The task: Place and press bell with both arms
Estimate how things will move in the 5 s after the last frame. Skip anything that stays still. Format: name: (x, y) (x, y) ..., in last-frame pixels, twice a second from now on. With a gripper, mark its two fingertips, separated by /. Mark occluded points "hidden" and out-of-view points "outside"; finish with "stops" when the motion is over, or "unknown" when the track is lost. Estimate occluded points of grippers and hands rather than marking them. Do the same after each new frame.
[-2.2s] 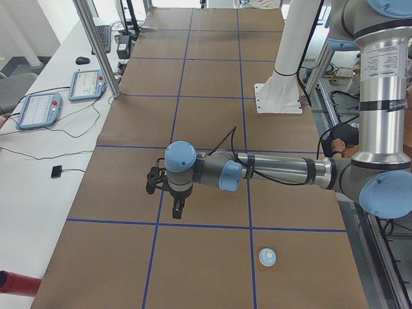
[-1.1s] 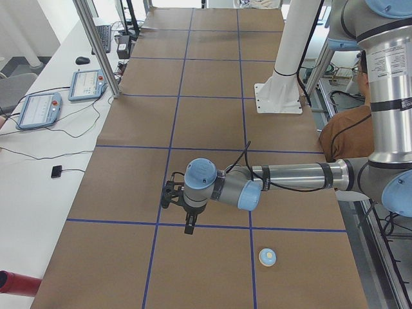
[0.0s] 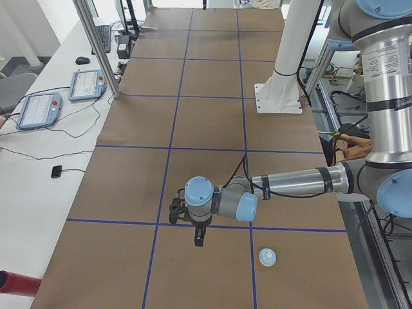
small blue bell: (267, 257) (267, 257) (267, 257) (267, 257) (267, 257) (267, 257) (267, 257) (267, 257) (266, 255) (260, 238) (255, 220)
robot's left gripper: (201, 241)/(204, 219) (215, 244)/(216, 222) (236, 254)/(235, 231) (256, 262)/(255, 239) (264, 265)/(263, 242) (266, 267)/(266, 244) (269, 270)/(269, 247) (267, 271)/(268, 248) (267, 271)/(268, 249) (265, 265)/(266, 248) (254, 234)/(255, 218)

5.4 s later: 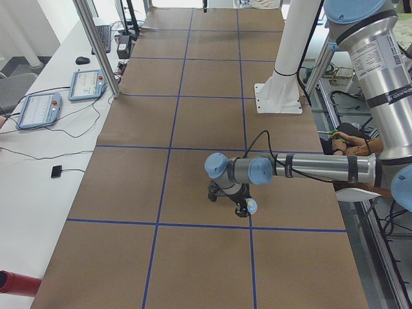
small blue bell: (250, 206) (213, 147) (200, 113) (194, 92) (197, 92) (200, 93) stops
robot's left gripper: (235, 192)/(237, 179) (205, 144)/(207, 133) (195, 105)/(196, 97) (194, 97)/(194, 90) (199, 97)/(199, 91) (201, 98)/(201, 92) stops
robot's right gripper: (205, 14)/(204, 10) (204, 16)/(202, 12) (201, 19)/(199, 14) (201, 20)/(200, 15) stops

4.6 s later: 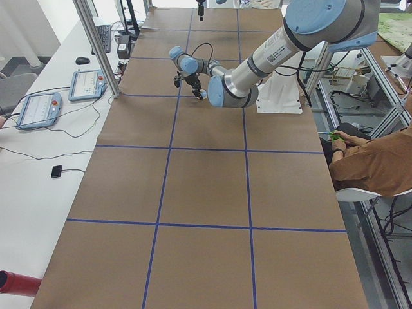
robot's left gripper: (202, 100)/(202, 93) (202, 99)/(202, 92) (197, 90)/(197, 82) (192, 87)/(192, 78) (192, 105)/(193, 95) (193, 123)/(194, 111) (192, 131)/(194, 119) stops
robot's right gripper: (202, 22)/(200, 17) (202, 22)/(200, 18) (196, 29)/(195, 24) (192, 48)/(193, 43) (198, 70)/(200, 65) (203, 84)/(205, 81) (202, 90)/(202, 90) (203, 90)/(203, 90) (203, 92)/(203, 92) (202, 89)/(202, 89) (197, 62)/(197, 62)

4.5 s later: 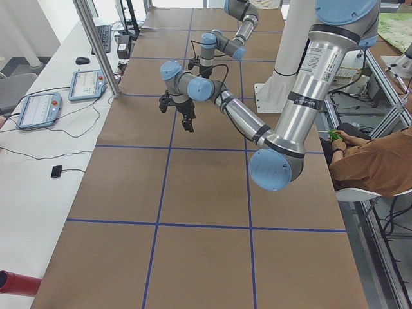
robot's left gripper: (192, 132)/(194, 119) (192, 133)/(195, 120) (185, 144)/(190, 130) (173, 170)/(181, 153) (163, 198)/(172, 177) (168, 210)/(176, 188) (169, 212)/(175, 189) (173, 218)/(178, 195) stops
robot's right gripper: (203, 90)/(203, 90) (198, 64)/(198, 64) (198, 35)/(198, 35) (201, 15)/(201, 14) (201, 7)/(201, 3) (203, 2)/outside (206, 4)/outside (206, 5)/(205, 0) stops

